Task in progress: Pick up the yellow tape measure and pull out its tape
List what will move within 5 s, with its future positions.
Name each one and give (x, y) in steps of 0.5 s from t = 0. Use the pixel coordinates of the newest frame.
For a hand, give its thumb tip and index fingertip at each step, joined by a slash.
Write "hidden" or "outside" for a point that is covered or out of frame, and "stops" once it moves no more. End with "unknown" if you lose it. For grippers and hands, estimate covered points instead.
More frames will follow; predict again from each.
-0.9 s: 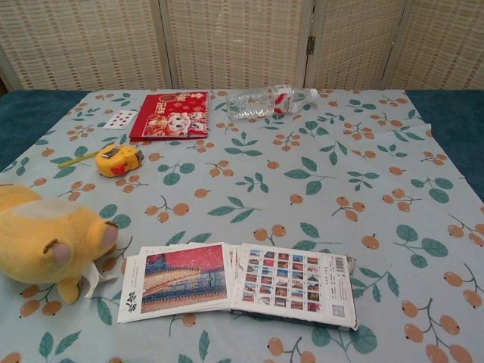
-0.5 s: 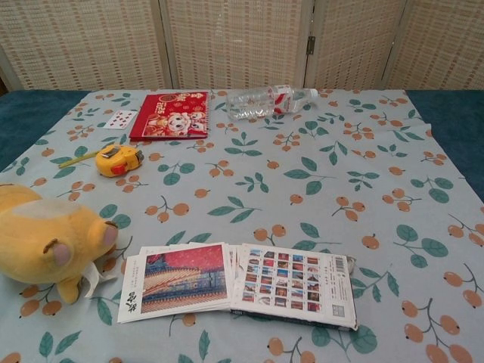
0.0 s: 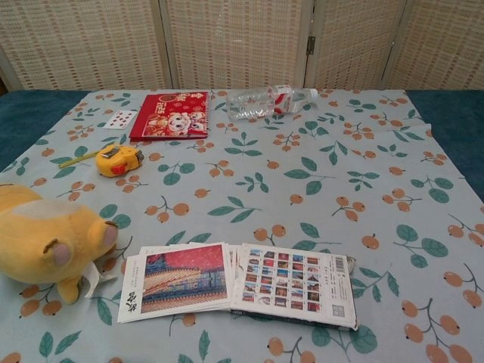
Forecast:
yellow tape measure: (118, 160) (118, 160) (118, 160) (118, 160) (118, 160) (116, 163) (119, 159) (161, 146) (197, 132) (225, 129) (244, 132)
left robot hand: outside (60, 132)/(95, 82) (77, 152)/(112, 110) (92, 172)/(127, 135) (96, 178)/(126, 146) (99, 178)/(126, 149) (105, 174)/(127, 144) (145, 165)/(170, 127) (181, 155)/(206, 110) (208, 153)/(233, 105) (226, 157)/(252, 107)
right robot hand: outside outside outside outside outside outside outside outside (448, 119)/(414, 83) (361, 120)/(336, 90) (318, 131)/(298, 107)

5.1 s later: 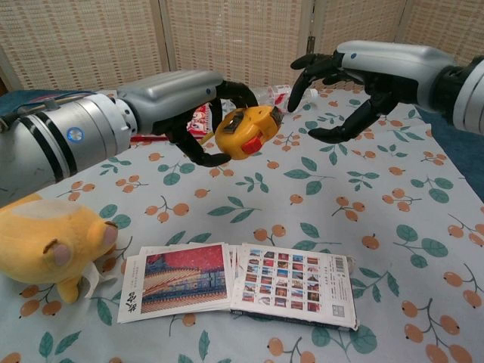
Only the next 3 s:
yellow tape measure: (248, 132) (254, 138) (252, 142) (249, 145) (250, 150) (231, 150) (193, 150)
left robot hand: (229, 157)/(256, 107) (235, 163)/(262, 113) (232, 166)/(260, 118) (231, 169)/(257, 122) (231, 174)/(259, 126) (214, 175)/(240, 128) (178, 173)/(202, 130)
right robot hand: (309, 133)/(290, 110) (299, 135)/(284, 113) (295, 143)/(281, 121) (296, 144)/(292, 138) (292, 144)/(293, 138) (299, 141)/(299, 134) (348, 132)/(347, 125)

